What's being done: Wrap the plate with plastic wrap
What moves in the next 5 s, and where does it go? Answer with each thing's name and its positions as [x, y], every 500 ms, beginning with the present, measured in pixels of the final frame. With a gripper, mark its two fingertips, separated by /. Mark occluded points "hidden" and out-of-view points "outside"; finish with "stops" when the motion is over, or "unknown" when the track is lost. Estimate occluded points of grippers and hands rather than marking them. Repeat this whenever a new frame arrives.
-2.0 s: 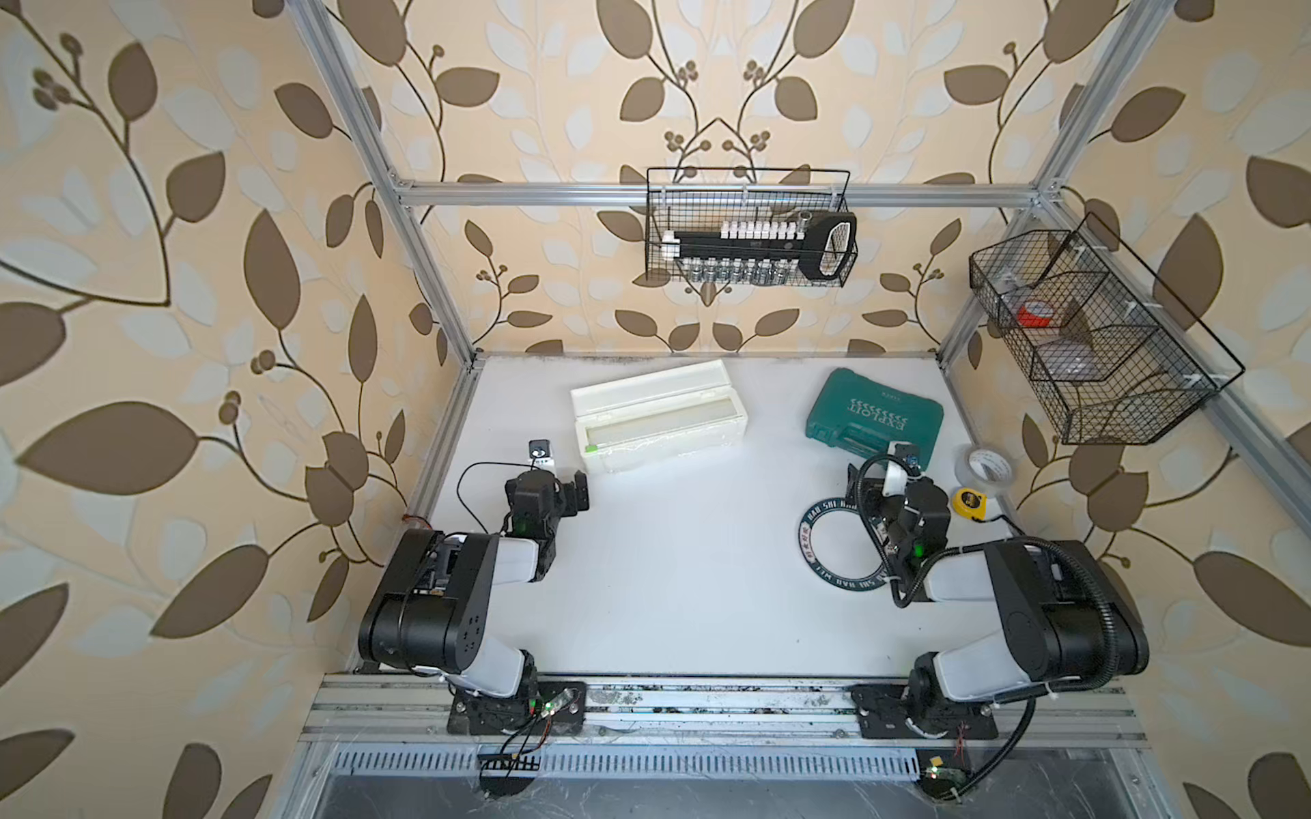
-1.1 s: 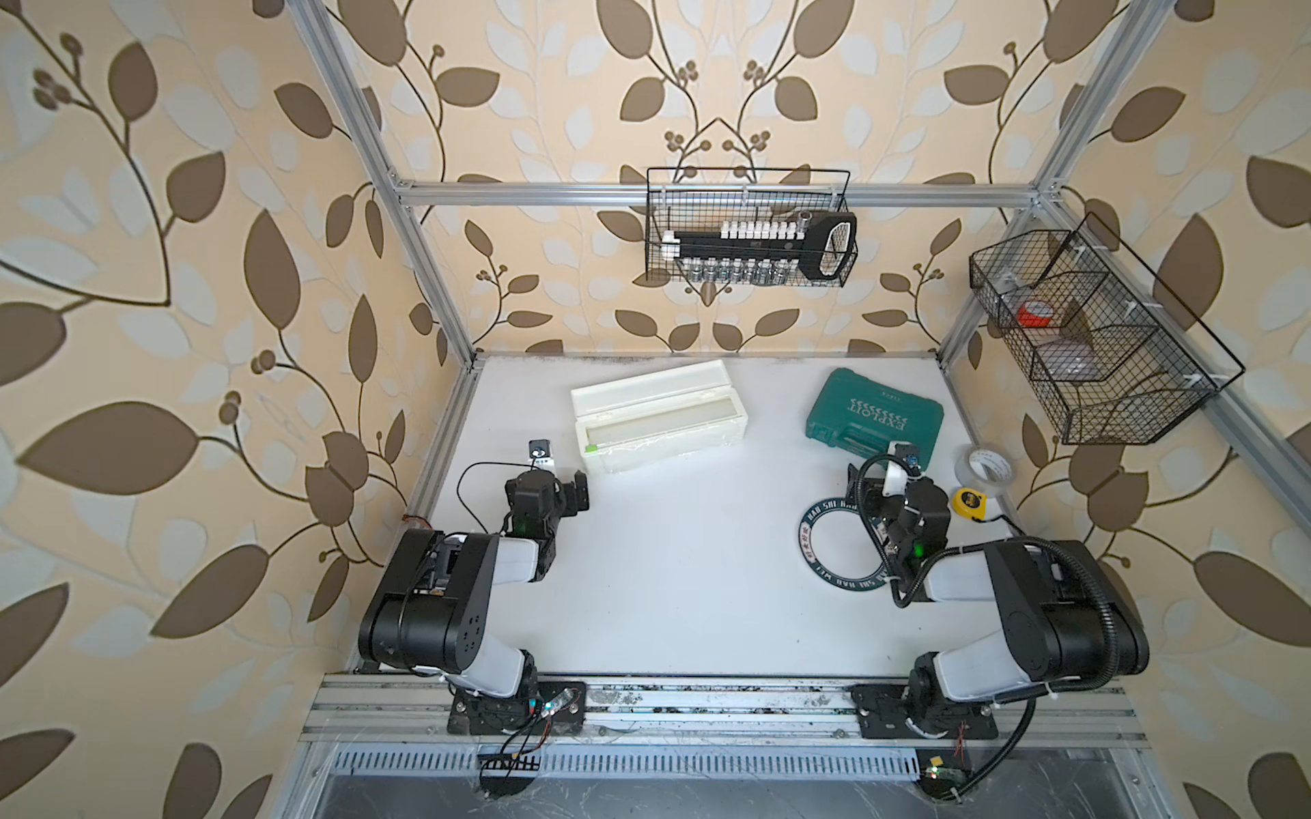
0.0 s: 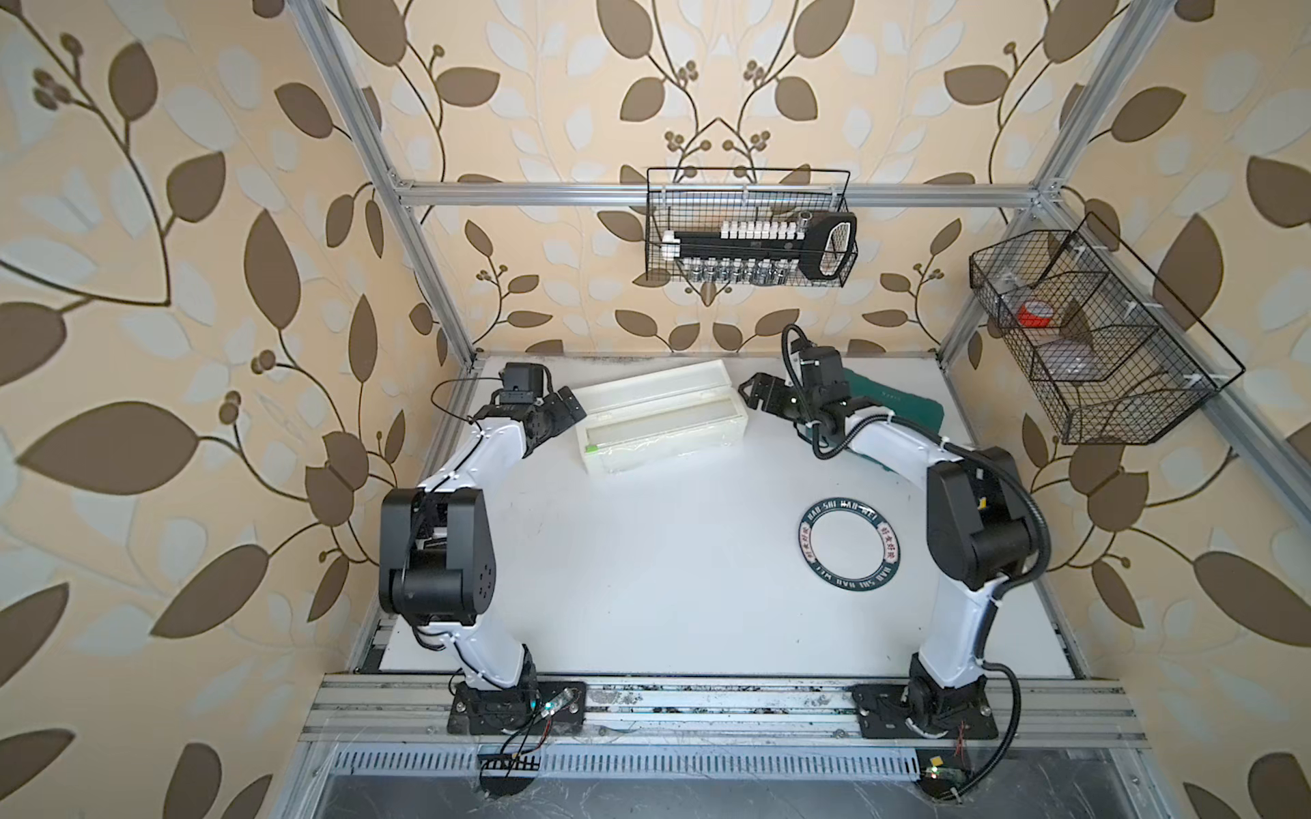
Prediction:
white plastic wrap dispenser box: [658, 416] [660, 416] [684, 407] [699, 409] stops
white plate with green rim: [848, 543] [848, 543] [848, 543] [848, 543] [848, 543] [835, 539] [772, 534] [724, 530] [719, 525] [708, 510] [707, 508]
clear plastic wrap sheet: [664, 436] [666, 436] [686, 428] [701, 430] stops
robot's left gripper: [536, 434]/[575, 407] [577, 426]/[611, 401] [611, 405]/[646, 386] [593, 417]/[631, 395] [668, 469]/[715, 464] [693, 497]/[734, 493] [653, 517]/[693, 508] [643, 548]/[675, 534] [671, 542]/[692, 532] [657, 532]/[682, 519] [622, 476]/[653, 458]
robot's right gripper: [741, 388]/[774, 398] [713, 387]/[742, 399] [734, 397]/[763, 411] [799, 415]/[842, 430] [883, 508]/[927, 539] [841, 514]/[883, 537] [760, 514]/[803, 525] [738, 522]/[780, 532] [722, 528]/[757, 540] [723, 501]/[757, 513] [774, 458]/[795, 468]

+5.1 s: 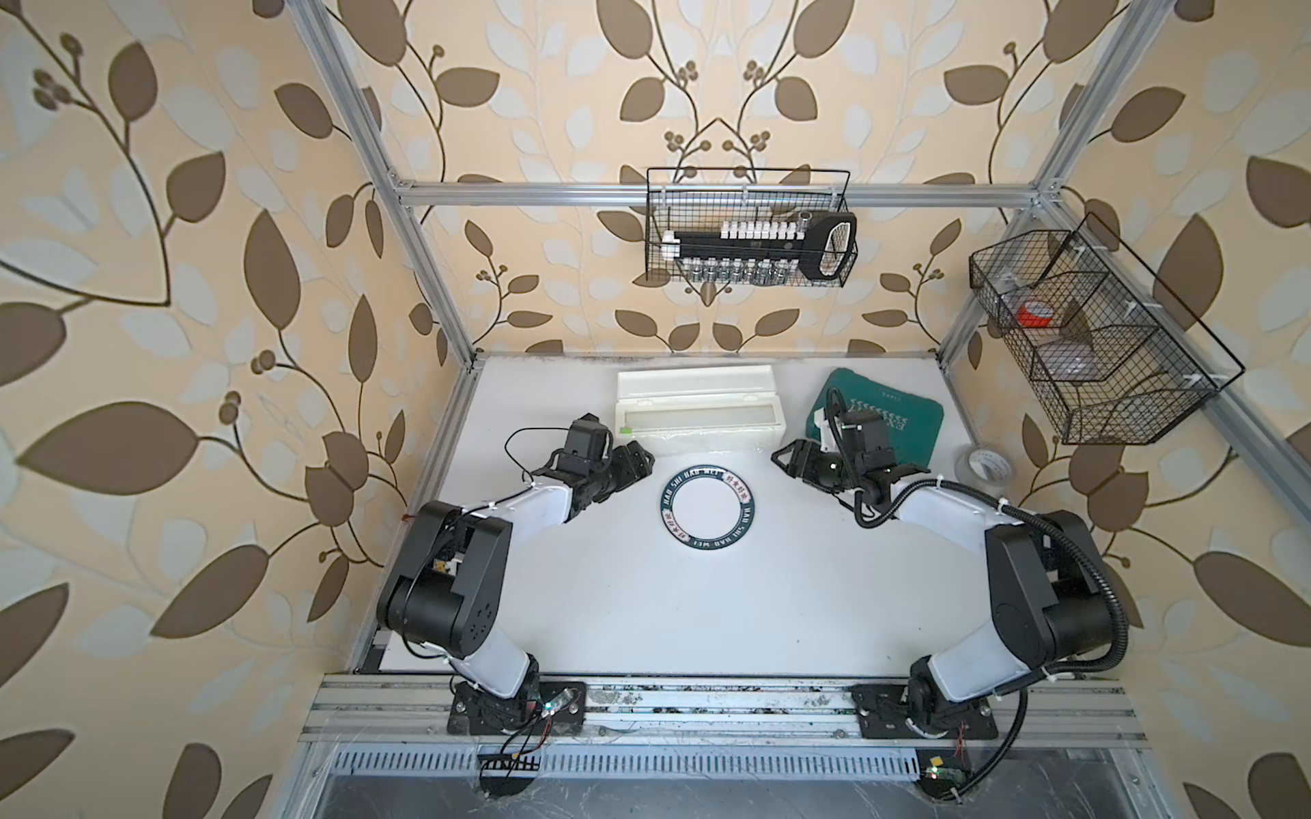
clear plastic wrap sheet: [701, 430] [701, 430] [701, 430] [701, 430] [701, 430] [702, 431] [702, 422] [701, 407] [701, 403] [705, 431] [709, 483]
robot's left gripper: [622, 476]/[653, 458] [635, 465]/[657, 453] [644, 459]/[656, 452] [651, 447]/[652, 447] [652, 446]/[653, 446] [652, 450]/[653, 450] [649, 426]/[649, 425] [646, 388]/[647, 387] [642, 371]/[642, 370] [641, 427]/[641, 426] [658, 556]/[658, 556]
robot's right gripper: [773, 457]/[793, 467] [769, 456]/[789, 466] [768, 457]/[788, 467] [767, 452]/[786, 464] [753, 445]/[769, 455] [757, 442]/[761, 445] [765, 419]/[766, 419] [763, 384]/[763, 384] [777, 366]/[777, 366] [800, 408]/[800, 409] [788, 543]/[788, 543]

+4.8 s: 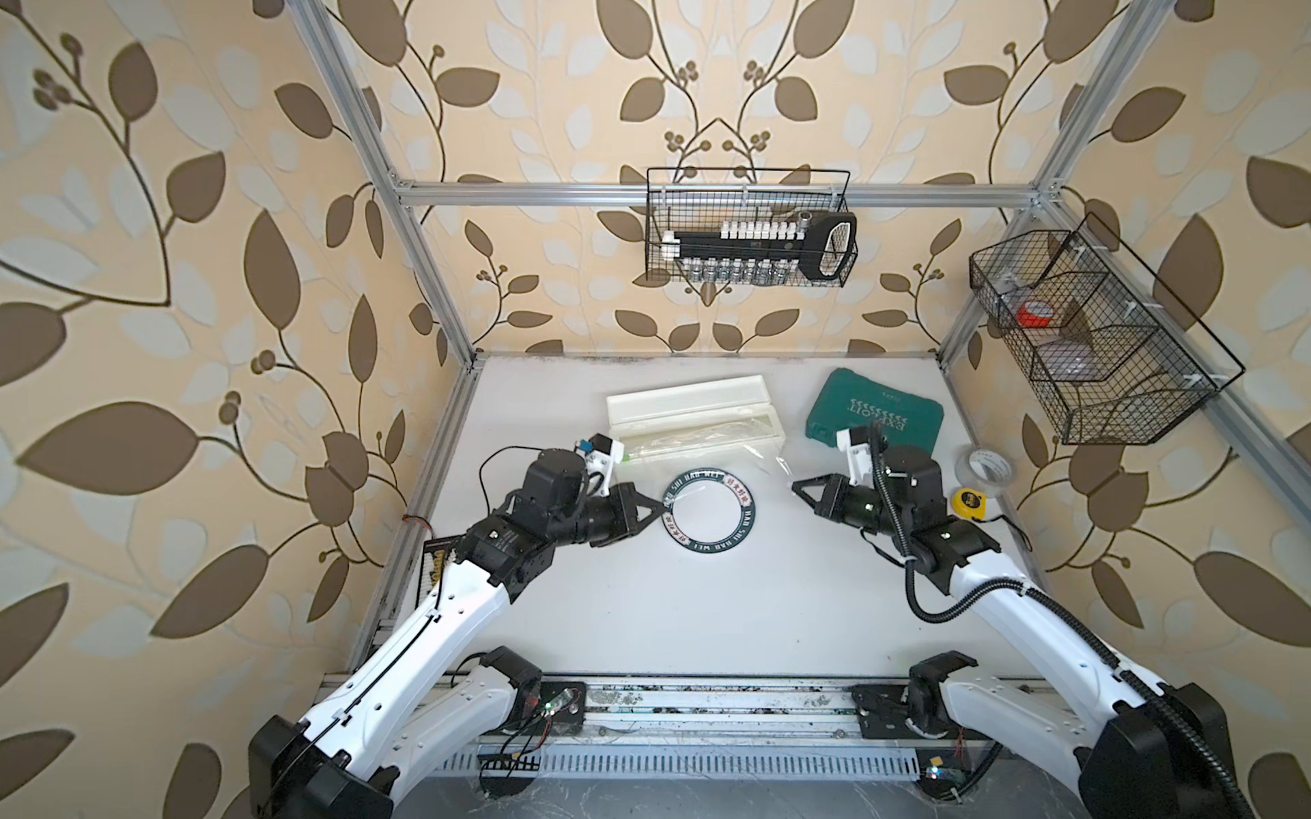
clear plastic wrap sheet: [709, 463] [709, 506] [709, 506] [706, 494] [705, 497] [706, 505] [709, 512] [709, 510] [707, 502] [705, 484] [706, 482]
robot's left gripper: [662, 507]/[662, 507] [656, 576]/[656, 575] [648, 587]/[648, 587] [647, 555]/[648, 555] [647, 550]/[648, 549] [634, 587]/[635, 587] [640, 605]/[641, 604] [648, 594]/[648, 594] [650, 572]/[650, 572] [655, 522]/[655, 521] [648, 519]/[657, 513]
robot's right gripper: [793, 487]/[794, 487] [794, 563]/[794, 563] [793, 565]/[793, 565] [778, 534]/[778, 534] [772, 530]/[772, 530] [784, 543]/[784, 543] [789, 556]/[789, 557] [792, 561]/[792, 561] [786, 545]/[786, 545] [763, 512]/[764, 512] [765, 499]/[775, 504]

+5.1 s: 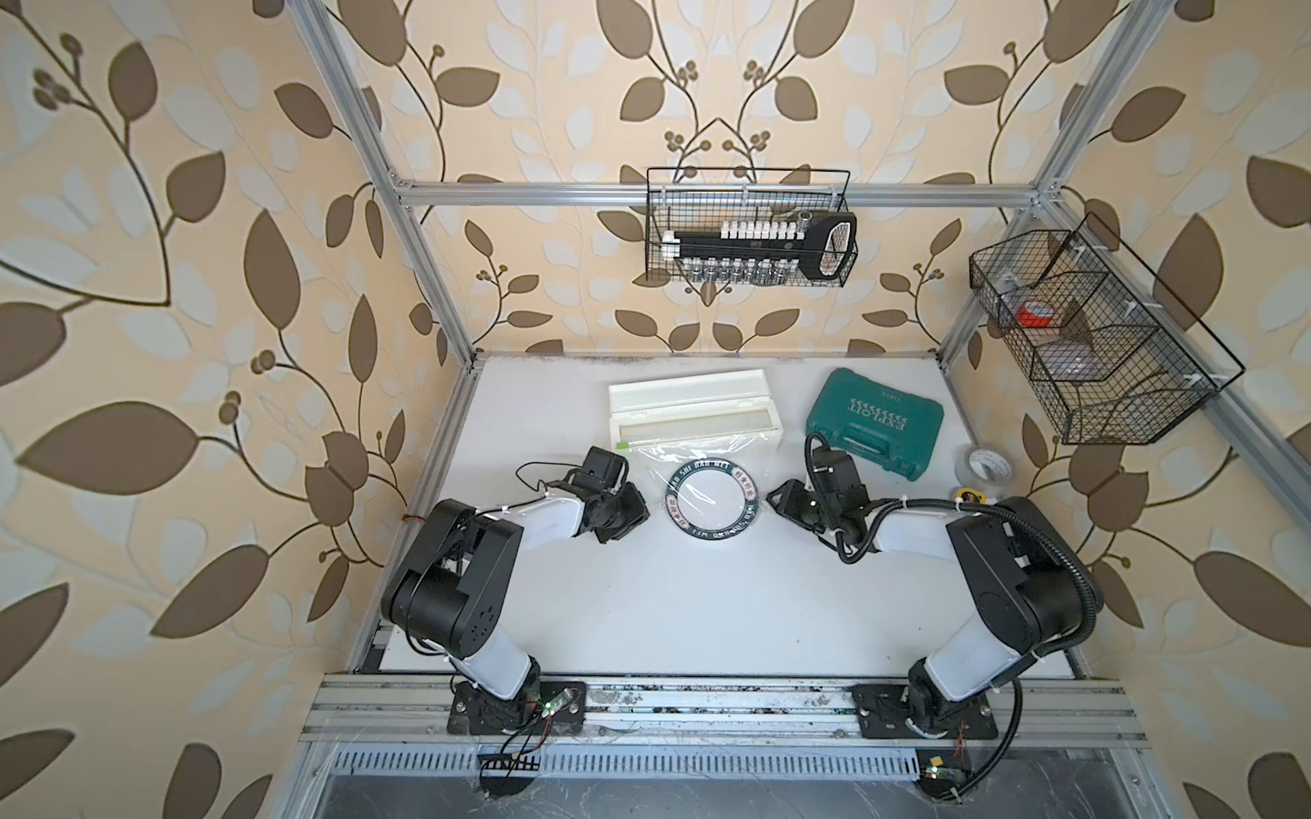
robot's left gripper: [635, 524]/[646, 516] [659, 542]/[681, 530] [675, 530]/[691, 522] [688, 520]/[699, 511] [697, 518]/[698, 517] [690, 524]/[691, 523] [690, 526]/[691, 525] [688, 528]/[689, 527] [687, 527]/[688, 526] [693, 516]/[694, 515] [665, 527]/[677, 507]
robot's right gripper: [768, 499]/[781, 506] [777, 506]/[792, 515] [779, 512]/[787, 517] [774, 509]/[776, 509] [772, 505]/[772, 505] [802, 508]/[817, 518] [753, 500]/[769, 510] [749, 502]/[765, 510] [739, 500]/[752, 510] [738, 492]/[743, 500] [746, 484]/[746, 485]

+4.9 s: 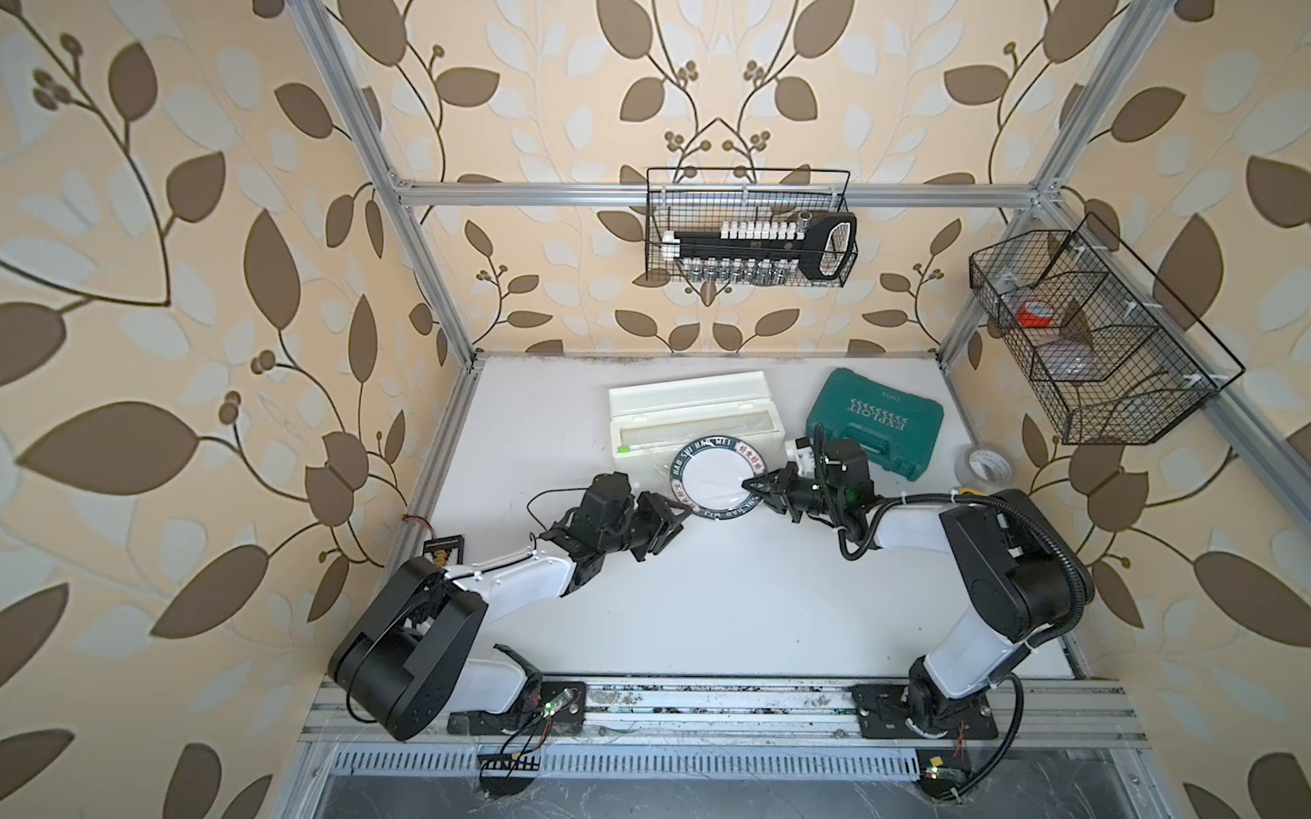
white plate with green rim: [717, 477] [718, 483] [713, 481] [711, 449] [714, 458] [721, 528] [717, 564] [712, 575] stops
clear plastic wrap sheet: [711, 469] [711, 473] [709, 472] [707, 447] [708, 458] [712, 505] [710, 527] stops
robot's left gripper: [680, 523]/[689, 509] [666, 505]/[677, 487] [677, 494]/[678, 492] [671, 456]/[672, 455] [670, 460]/[671, 458] [680, 548]/[681, 547] [674, 586]/[675, 585] [670, 589]/[671, 588] [666, 596]/[673, 590] [605, 527]/[637, 504] [597, 469]/[624, 454]
robot's right gripper: [744, 485]/[745, 486] [744, 492]/[745, 493] [739, 492]/[739, 493] [740, 451]/[741, 453] [744, 452]/[744, 453] [752, 537]/[752, 538] [747, 577]/[748, 578] [755, 564]/[769, 575] [767, 506]/[787, 516] [724, 449]/[744, 449] [627, 453]/[640, 435]

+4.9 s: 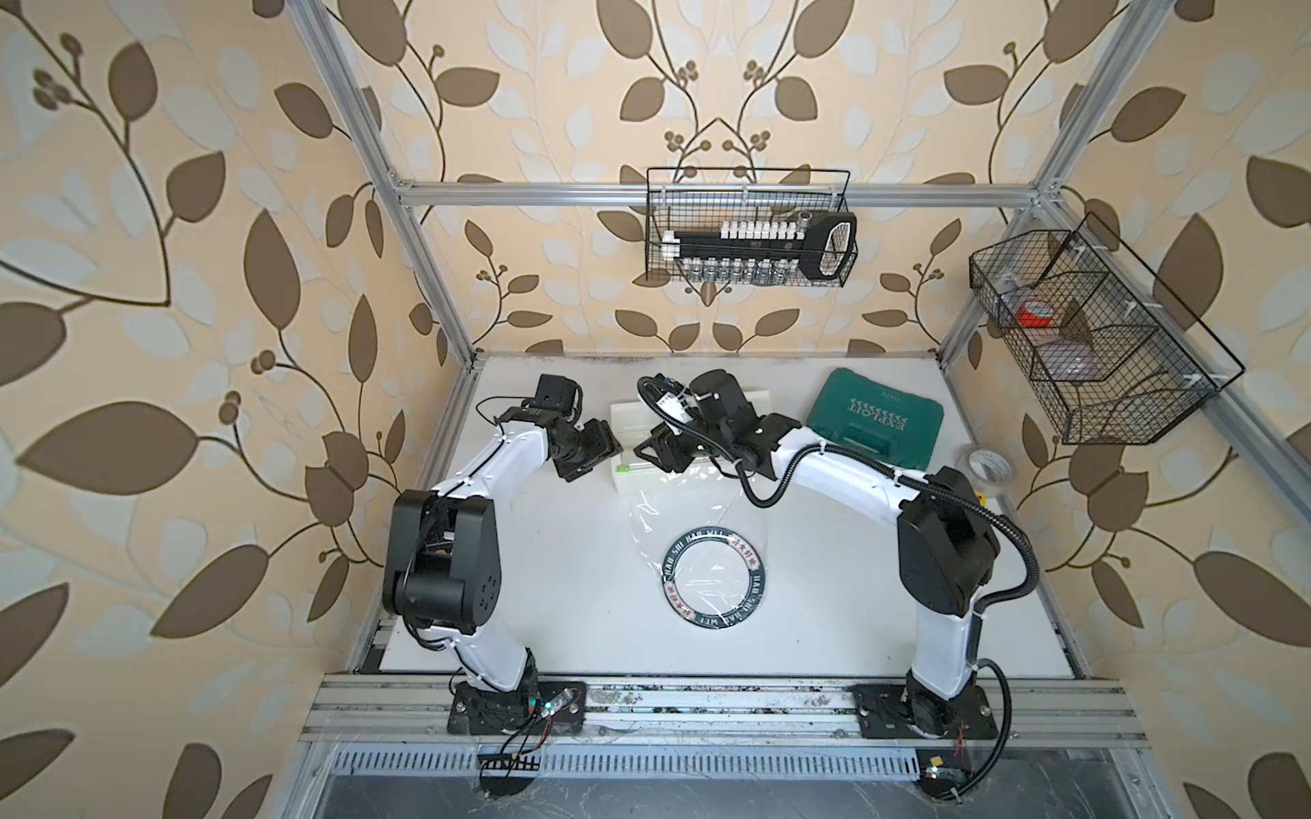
robot's left gripper: [594, 465]/[622, 449] [609, 463]/[626, 453] [618, 454]/[626, 448] [618, 454]/[626, 449] [628, 457]/[636, 452] [631, 457]/[638, 452] [635, 457]/[643, 452] [621, 448]/[628, 443] stops
robot's right gripper: [636, 450]/[652, 434] [621, 470]/[629, 455] [619, 466]/[623, 457] [624, 461]/[625, 458] [644, 465]/[644, 462] [674, 460]/[674, 457] [704, 458]/[705, 454] [697, 429]/[707, 421] [667, 432]/[682, 430] [679, 440]/[692, 439] [677, 442]/[690, 440]

